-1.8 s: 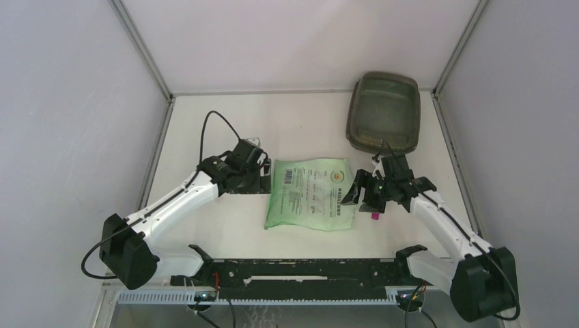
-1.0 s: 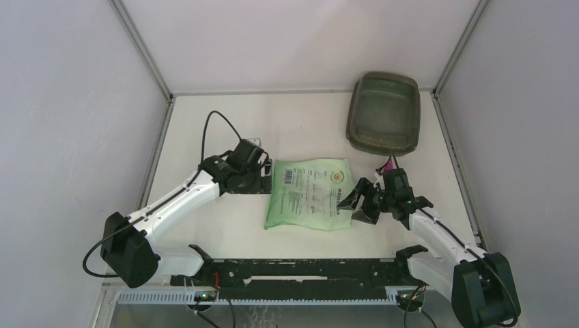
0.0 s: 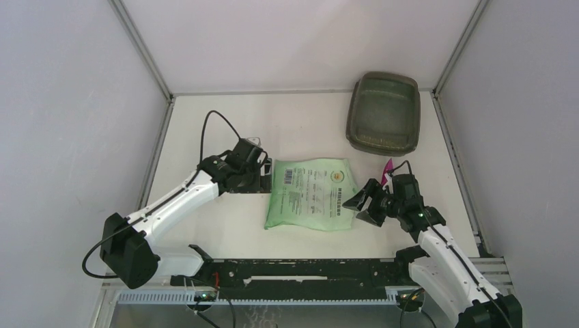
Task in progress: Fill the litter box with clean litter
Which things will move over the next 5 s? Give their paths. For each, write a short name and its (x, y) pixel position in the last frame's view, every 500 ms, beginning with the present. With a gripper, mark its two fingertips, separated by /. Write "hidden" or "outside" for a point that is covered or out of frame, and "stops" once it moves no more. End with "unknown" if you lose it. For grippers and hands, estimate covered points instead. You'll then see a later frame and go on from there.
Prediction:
green litter bag: (311, 194) (311, 194) (311, 194) (311, 194) (311, 194) (310, 192) (308, 181) (313, 176) (312, 178) (299, 189) (295, 194)
robot's left gripper: (247, 189)/(270, 189) (248, 188)/(272, 188) (249, 188)/(272, 188) (249, 188)/(272, 188) (249, 188)/(272, 188) (249, 188)/(272, 187) (250, 156)/(275, 152) (260, 131)/(282, 121) (258, 150)/(279, 136) (257, 166)/(277, 149) (252, 165)/(273, 153)
robot's right gripper: (344, 204)/(356, 215) (342, 206)/(353, 218) (346, 201)/(358, 212) (346, 200)/(357, 211) (339, 201)/(349, 214) (330, 204)/(338, 216) (325, 182)/(325, 182) (316, 161)/(316, 161) (300, 178)/(300, 178) (288, 189)/(288, 189) (285, 195)/(285, 195)

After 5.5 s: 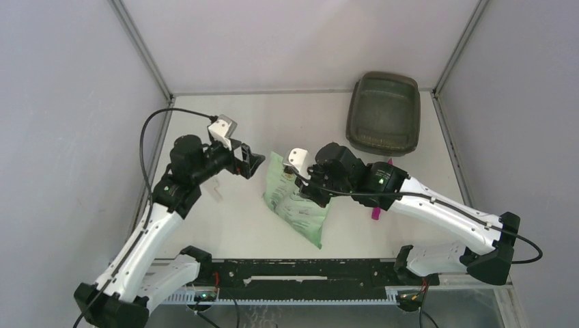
green litter bag: (297, 201) (297, 201) (297, 201) (296, 202) (296, 204) (295, 206) (295, 208) (293, 202) (281, 150) (277, 172) (278, 177)
robot's left gripper: (242, 143)/(264, 156) (266, 143)/(279, 160) (264, 149)/(279, 139) (268, 185)/(282, 163) (271, 194)/(288, 170) (266, 195)/(282, 170) (271, 191)/(279, 180) (279, 178)/(279, 178) (265, 109)/(265, 109) (273, 164)/(273, 164) (259, 161)/(259, 161)
robot's right gripper: (302, 194)/(302, 194) (306, 193)/(306, 193) (305, 192)/(305, 192) (303, 192)/(303, 192) (298, 208)/(298, 208) (296, 213)/(296, 213) (292, 219)/(292, 219) (292, 209)/(292, 209) (277, 154)/(277, 154) (287, 182)/(287, 182) (305, 153)/(316, 145)

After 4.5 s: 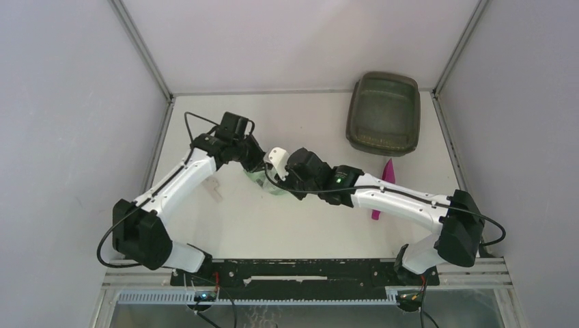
green litter bag: (276, 176) (278, 177) (277, 177) (277, 178) (277, 178) (277, 176) (276, 175) (276, 174) (278, 163) (281, 152) (283, 148)
robot's left gripper: (274, 166)/(274, 166) (258, 163)/(258, 163) (256, 163)/(256, 163) (253, 162)/(253, 162) (251, 161)/(251, 161) (254, 154)/(254, 154) (256, 163)/(256, 163) (258, 156)/(258, 156) (255, 152)/(259, 148) (255, 151)/(259, 147) (252, 148)/(257, 144)
robot's right gripper: (288, 184)/(288, 183) (307, 151)/(319, 143) (294, 167)/(309, 158) (281, 166)/(298, 157) (286, 175)/(296, 170) (303, 171)/(304, 171) (306, 179)/(306, 179) (324, 163)/(344, 162) (366, 194)/(388, 199) (374, 195)/(393, 202) (374, 200)/(379, 201)

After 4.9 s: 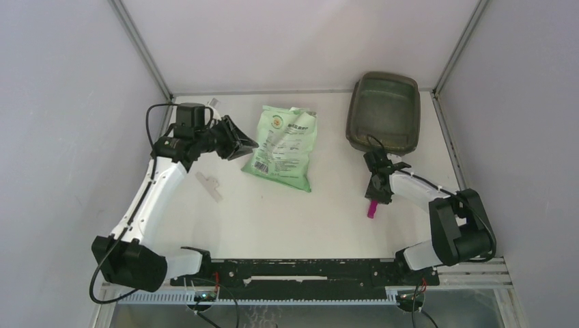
magenta plastic scoop: (380, 188) (351, 207) (321, 226) (292, 246) (293, 253) (291, 251) (300, 221) (308, 143) (309, 124) stops
robot's left gripper: (252, 149)/(257, 145) (247, 148)/(255, 143) (249, 165)/(259, 169) (261, 208)/(266, 222) (265, 228)/(266, 240) (270, 232)/(270, 234) (281, 215)/(281, 215) (282, 133)/(282, 133) (286, 122)/(286, 122) stops
robot's right gripper: (373, 199)/(381, 201) (332, 181)/(335, 181) (305, 231)/(306, 230) (307, 266)/(307, 265) (311, 276)/(312, 274) (305, 272)/(306, 271) (308, 241)/(312, 239) (335, 151)/(345, 157) (340, 120)/(342, 129) (325, 125)/(325, 130) (328, 123)/(328, 128)

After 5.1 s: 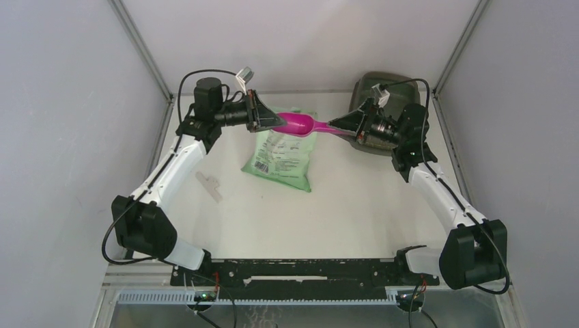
green litter bag: (283, 148) (283, 148) (283, 148) (283, 148) (283, 148) (283, 148) (279, 141) (275, 135) (274, 134) (280, 146) (286, 157)
magenta plastic scoop: (310, 126) (310, 126) (317, 123) (334, 123) (338, 125) (341, 127) (348, 124) (355, 121) (358, 124) (351, 139) (344, 154)
robot's left gripper: (287, 123)/(287, 123) (287, 123)/(287, 123) (274, 117)/(283, 108) (243, 109)/(255, 94) (249, 113)/(262, 109) (266, 124)/(274, 121) (273, 119)/(273, 119) (264, 98)/(264, 98) (267, 120)/(267, 120) (273, 133)/(273, 133) (273, 133)/(273, 133)
robot's right gripper: (328, 123)/(329, 128) (329, 125)/(329, 127) (338, 122)/(338, 124) (355, 122)/(355, 125) (360, 124)/(361, 127) (361, 124)/(361, 127) (363, 123)/(364, 126) (376, 106)/(378, 109) (375, 121)/(378, 124) (374, 140)/(376, 143) (360, 153)/(363, 155)

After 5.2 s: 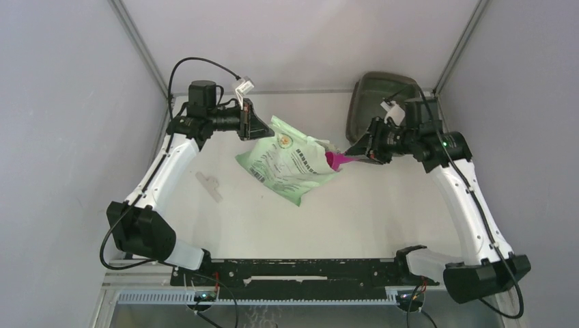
magenta plastic scoop: (341, 159) (334, 160) (329, 162) (319, 165) (328, 171) hidden hidden hidden (337, 168) (345, 169) (354, 166)
robot's left gripper: (275, 133)/(275, 133) (286, 126)/(286, 126) (293, 135)/(293, 135) (297, 138)/(297, 138) (310, 142)/(310, 142) (311, 139)/(311, 139) (308, 133)/(308, 133) (294, 133)/(294, 133) (286, 139)/(286, 139) (279, 138)/(279, 138) (276, 137)/(276, 137)
robot's right gripper: (347, 154)/(351, 156) (347, 150)/(352, 151) (336, 159)/(341, 161) (327, 167)/(331, 170) (332, 174)/(335, 177) (317, 173)/(319, 177) (318, 171)/(320, 174) (329, 165)/(330, 168) (346, 164)/(347, 168) (355, 165)/(356, 169) (364, 162)/(363, 166)

